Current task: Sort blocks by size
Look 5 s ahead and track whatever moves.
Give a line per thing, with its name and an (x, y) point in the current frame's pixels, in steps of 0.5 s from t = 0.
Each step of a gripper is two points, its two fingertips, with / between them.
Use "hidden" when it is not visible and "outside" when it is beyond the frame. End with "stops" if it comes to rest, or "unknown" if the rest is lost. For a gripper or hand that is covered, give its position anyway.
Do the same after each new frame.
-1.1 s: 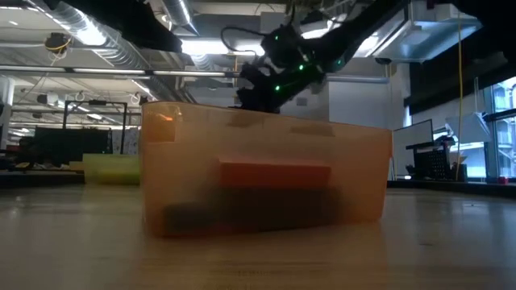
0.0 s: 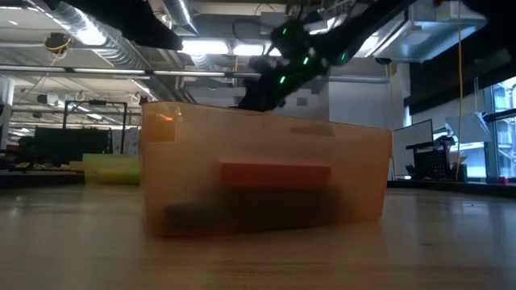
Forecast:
robot's left gripper: (181, 49)/(180, 45) (190, 39)/(189, 34) (193, 35)/(191, 30) (191, 53)/(188, 45) (174, 78)/(172, 70) (155, 102)/(156, 95) (143, 99)/(145, 93) (143, 92)/(144, 87) stops
robot's right gripper: (233, 116)/(240, 116) (284, 75)/(286, 76) (344, 96)/(344, 97) (381, 88)/(381, 90) (394, 95)/(394, 96) (394, 105)/(394, 107) (394, 107)/(394, 108) (391, 104)/(391, 105) stops

